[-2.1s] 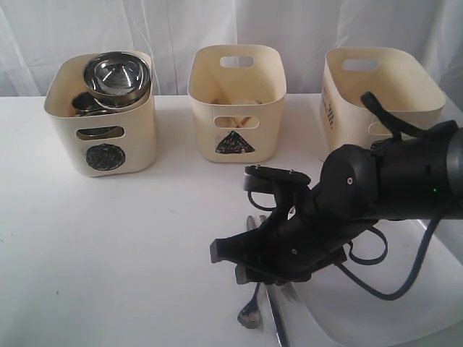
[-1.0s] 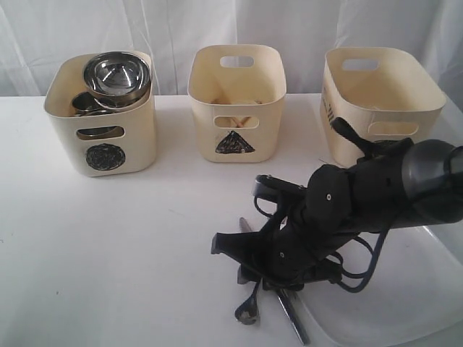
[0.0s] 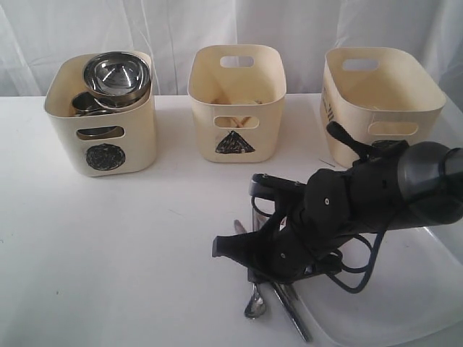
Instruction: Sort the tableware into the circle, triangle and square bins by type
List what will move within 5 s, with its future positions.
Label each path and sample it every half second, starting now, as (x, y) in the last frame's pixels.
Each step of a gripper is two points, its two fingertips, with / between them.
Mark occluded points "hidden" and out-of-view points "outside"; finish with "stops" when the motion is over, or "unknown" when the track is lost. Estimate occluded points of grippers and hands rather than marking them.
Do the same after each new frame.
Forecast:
metal spoon: (255, 264) (248, 267) (245, 270) (237, 275) (216, 236) (236, 139) (266, 58) (260, 38) (265, 41) (249, 58) (239, 69)
metal table knife: (272, 280) (267, 280) (265, 283) (261, 281) stops
robot's right gripper: (254, 279)/(257, 279) (250, 284)/(252, 283) (250, 289)/(252, 288) (237, 289)/(239, 288) (214, 261)/(216, 260) (227, 158)/(230, 158) (279, 48)/(281, 48) (242, 46)/(244, 46) (264, 44)/(266, 44) (245, 74)/(247, 74) (230, 94)/(242, 93)

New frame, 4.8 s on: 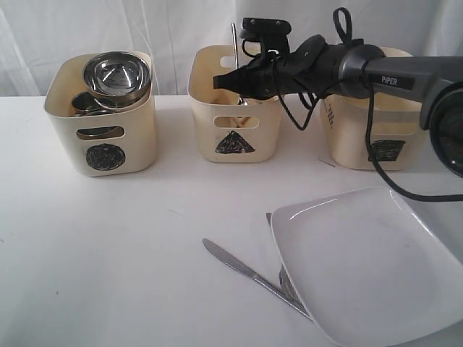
robot's right gripper: (238, 87)/(241, 87) (222, 88)/(235, 86) (244, 96)/(259, 92) (279, 126)/(297, 122) (284, 167)/(302, 160) (275, 239)/(292, 229) (246, 273)/(263, 257) (248, 301)/(262, 282) (240, 284)/(255, 257) (241, 295)/(254, 268) (250, 289)/(262, 264)

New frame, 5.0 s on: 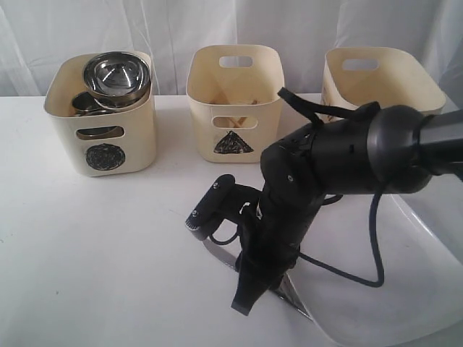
metal table knife: (260, 280) (260, 280) (260, 280) (260, 280) (263, 283) (263, 283) (263, 283) (262, 284) (247, 262) (255, 130) (252, 50)
robot's right gripper: (250, 289)/(262, 264) (255, 299)/(267, 274) (254, 299)/(266, 274) (249, 294)/(263, 270) (259, 287)/(275, 266) (241, 288)/(257, 268) (249, 299)/(264, 278) (256, 293)/(261, 286) (235, 268)/(241, 263) (215, 138)/(222, 135) (242, 43)/(249, 41)

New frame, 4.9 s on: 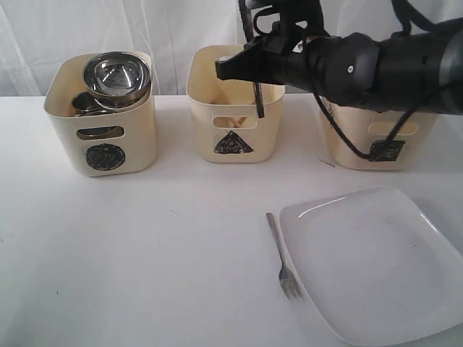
metal table knife: (252, 53) (249, 40) (239, 48) hidden hidden hidden hidden hidden hidden hidden hidden
robot's right gripper: (248, 53)/(255, 51) (236, 27)/(243, 25) (232, 47)/(238, 46) (227, 59)/(240, 56) (242, 79)/(255, 77) (275, 127)/(291, 124) (262, 201)/(279, 196) (257, 238)/(275, 236) (259, 270)/(277, 268) (275, 263)/(292, 260) (278, 264)/(295, 261)

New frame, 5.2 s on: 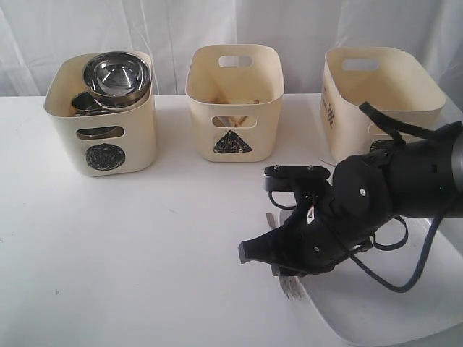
white square plate: (378, 264) (378, 264) (378, 264) (378, 264) (384, 262) (384, 262) (384, 262) (384, 262) (385, 262) (387, 261) (389, 261)
robot's right gripper: (273, 269)/(291, 267) (264, 266)/(282, 264) (265, 273)/(282, 270) (267, 270)/(284, 266) (273, 266)/(289, 263) (256, 242)/(284, 237) (259, 252)/(288, 246) (260, 256)/(288, 251) (264, 263)/(291, 256) (265, 260)/(292, 253) (264, 264)/(291, 257)

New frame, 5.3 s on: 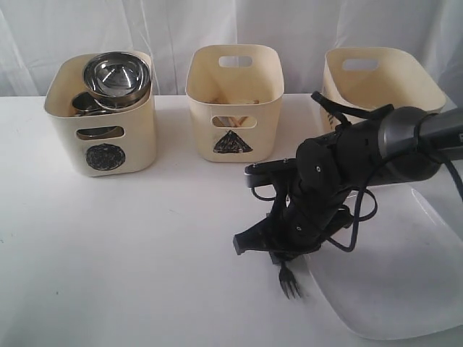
metal fork: (282, 257) (269, 197) (255, 133) (251, 85) (246, 45) (241, 42) hidden hidden hidden hidden hidden
robot's right gripper: (271, 262)/(285, 258) (269, 242)/(272, 241) (251, 133)/(254, 133) (251, 70)/(254, 69) (241, 50)/(243, 50) (238, 56)/(240, 56) (231, 65)/(241, 64) (240, 87)/(250, 86) (283, 101)/(296, 101) (360, 191)/(376, 189) (394, 289)/(420, 263)

